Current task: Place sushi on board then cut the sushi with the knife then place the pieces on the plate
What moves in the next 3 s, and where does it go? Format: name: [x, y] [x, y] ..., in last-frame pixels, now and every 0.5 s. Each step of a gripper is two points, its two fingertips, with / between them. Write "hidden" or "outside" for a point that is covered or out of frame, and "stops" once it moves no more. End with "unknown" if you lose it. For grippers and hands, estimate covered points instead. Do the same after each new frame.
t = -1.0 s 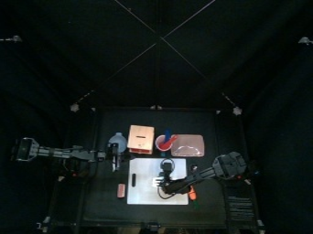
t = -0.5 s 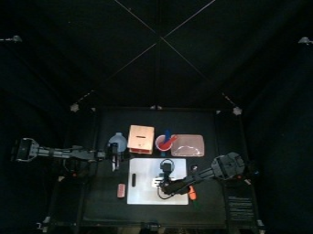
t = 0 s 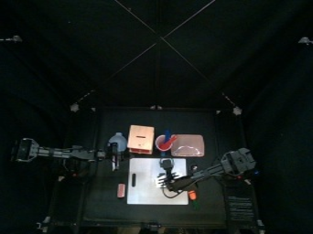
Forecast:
left gripper: [135, 157]/[134, 156] [135, 157]/[134, 156] [134, 155]/[133, 153] [133, 152]/[132, 150] stops
right gripper: [157, 181]/[170, 180] [167, 166]/[177, 165] [180, 148]/[178, 146] [184, 134]/[176, 135] [178, 129]/[173, 134] [173, 132]/[172, 137] [173, 133]/[171, 138]

